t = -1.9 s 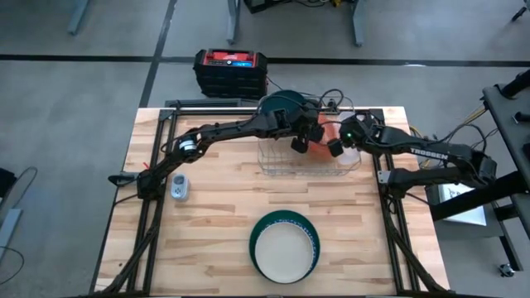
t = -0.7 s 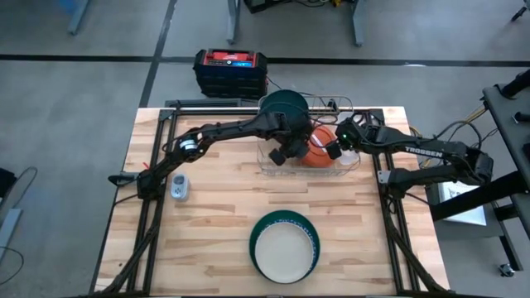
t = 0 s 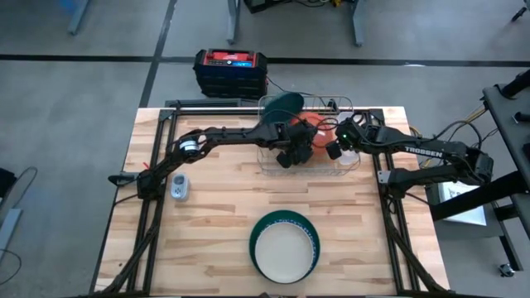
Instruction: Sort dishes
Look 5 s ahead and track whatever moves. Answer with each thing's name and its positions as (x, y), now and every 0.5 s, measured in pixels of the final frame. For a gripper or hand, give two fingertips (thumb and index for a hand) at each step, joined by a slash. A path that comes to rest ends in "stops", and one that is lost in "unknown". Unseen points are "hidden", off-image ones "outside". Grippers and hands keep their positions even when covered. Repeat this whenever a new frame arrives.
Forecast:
teal plate: (282, 113) (284, 121) (283, 121) (280, 118) (274, 117) (266, 117) (264, 122) (267, 140) stops
orange plate: (313, 132) (314, 128) (309, 123) (306, 119) (302, 114) (297, 110) stops
wire dish rack: (308, 136) (307, 132) (302, 129) (298, 130) (299, 131) (302, 132) (304, 133) (309, 134) stops
translucent plastic container: (348, 138) (345, 136) (341, 134) (336, 134) (337, 134) (342, 133) (343, 134) (348, 136) stops
human hand: outside (291, 296)/(297, 291) (284, 296)/(292, 287) (285, 296)/(292, 287) (282, 295)/(290, 283) (267, 289)/(281, 269) (255, 284)/(270, 257) (246, 284)/(260, 256) (246, 286)/(260, 260) (251, 296)/(264, 277) outside
robot's left gripper: (309, 141)/(303, 149) (306, 131)/(302, 138) (306, 117)/(304, 125) (306, 114)/(306, 121) (311, 100)/(311, 102) (300, 92)/(300, 95) (288, 89)/(289, 101) (279, 90)/(281, 103) (279, 86)/(281, 99) (289, 91)/(289, 105) (296, 125)/(292, 140)
robot's right gripper: (339, 139)/(339, 139) (339, 139)/(339, 139) (336, 136)/(336, 136) (329, 135)/(330, 133) (340, 137)/(343, 134) (339, 138)/(343, 134) (342, 139)/(346, 134) (344, 136)/(348, 132) (344, 135)/(349, 130) (345, 133)/(350, 128) (340, 140)/(343, 135)

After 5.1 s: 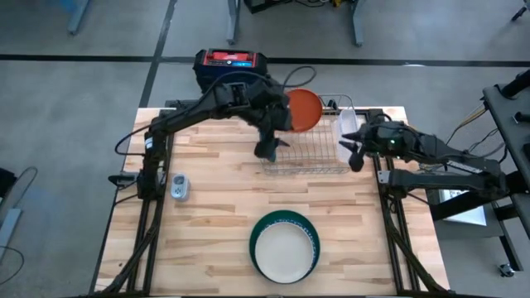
robot's left gripper: (293, 130)/(289, 144) (290, 133)/(288, 147) (304, 123)/(302, 138) (316, 111)/(315, 127) (316, 111)/(315, 127) (316, 111)/(315, 127) (313, 120)/(312, 135) (298, 170)/(293, 184) (274, 157)/(270, 172) (273, 162)/(271, 177) (271, 165)/(268, 179)
robot's right gripper: (338, 144)/(340, 139) (335, 154)/(336, 148) (334, 155)/(336, 149) (333, 163)/(335, 158) (332, 163)/(334, 158) (332, 163)/(334, 158) (332, 163)/(334, 159) (332, 158)/(332, 155) (329, 179)/(329, 175) (324, 204)/(324, 201) (317, 212)/(317, 207)

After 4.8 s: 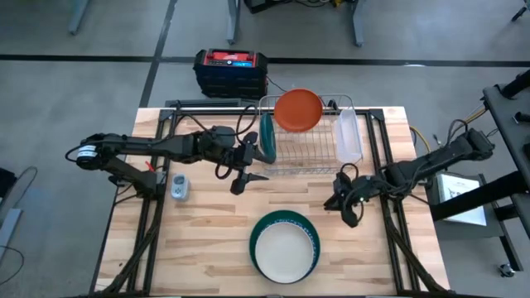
white plate: (284, 252) (284, 252) (284, 252) (283, 254) (283, 256) (287, 258) (296, 247) (312, 192) (317, 139) (304, 121) (287, 118)
robot's left gripper: (272, 164)/(269, 178) (270, 167)/(267, 181) (271, 170)/(269, 183) (271, 172)/(270, 185) (271, 173)/(270, 185) (271, 173)/(269, 186) (268, 176)/(264, 190) (258, 173)/(255, 188) (252, 149)/(254, 164) (247, 139)/(252, 153) (237, 124)/(245, 137)
robot's right gripper: (323, 208)/(323, 205) (313, 220)/(313, 214) (309, 232)/(309, 224) (301, 238)/(301, 230) (296, 238)/(296, 232) (291, 231)/(291, 231) (296, 221)/(296, 220) (316, 169)/(316, 169) (319, 140)/(319, 140) (296, 122)/(296, 122) (282, 135)/(282, 135)

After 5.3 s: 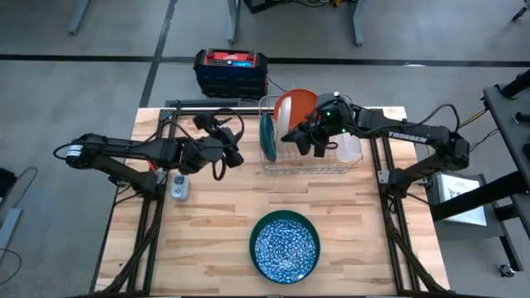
white plate: (283, 123) (282, 127) (282, 129) (281, 130) stops
robot's right gripper: (282, 140)/(282, 140) (281, 145)/(281, 145) (281, 145)/(281, 145) (279, 146)/(279, 146) (279, 146)/(279, 146) (280, 147)/(278, 147) (279, 144)/(275, 143) (280, 140)/(275, 139) (281, 143)/(275, 142) (278, 148)/(272, 147) (278, 147)/(272, 145)

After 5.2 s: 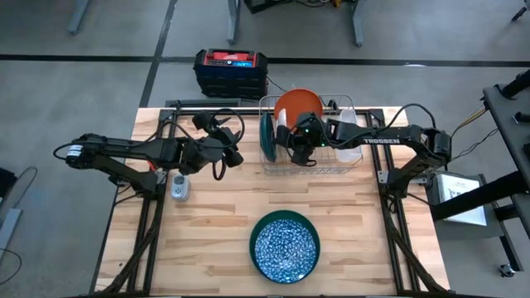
robot's left gripper: (231, 118)/(240, 130) (231, 118)/(240, 130) (230, 118)/(239, 130) (230, 118)/(239, 130) (230, 118)/(239, 130) (230, 119)/(239, 130) (230, 119)/(240, 130) (249, 149)/(254, 162) (248, 208)/(245, 221) (246, 234)/(240, 248) (259, 241)/(254, 255)
robot's right gripper: (279, 145)/(273, 143) (284, 146)/(278, 142) (289, 141)/(283, 136) (294, 139)/(288, 132) (298, 135)/(293, 128) (308, 128)/(305, 120) (316, 135)/(318, 124) (323, 167)/(326, 158) (325, 211)/(328, 203) (314, 243)/(318, 237) (306, 247)/(312, 241)

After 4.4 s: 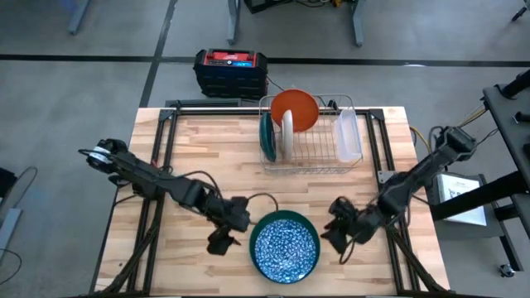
robot's left gripper: (246, 232)/(240, 246) (258, 240)/(253, 254) (260, 243)/(256, 257) (261, 243)/(257, 256) (263, 243)/(259, 256) (264, 242)/(260, 255) (266, 243)/(262, 256) (266, 243)/(262, 256) (266, 243)/(262, 256) (265, 245)/(260, 258) (263, 252)/(256, 265)
robot's right gripper: (319, 238)/(323, 231) (307, 248)/(312, 243) (306, 245)/(312, 240) (308, 241)/(313, 236) (314, 237)/(320, 231) (311, 239)/(317, 234) (300, 243)/(306, 238) (300, 238)/(302, 237) stops

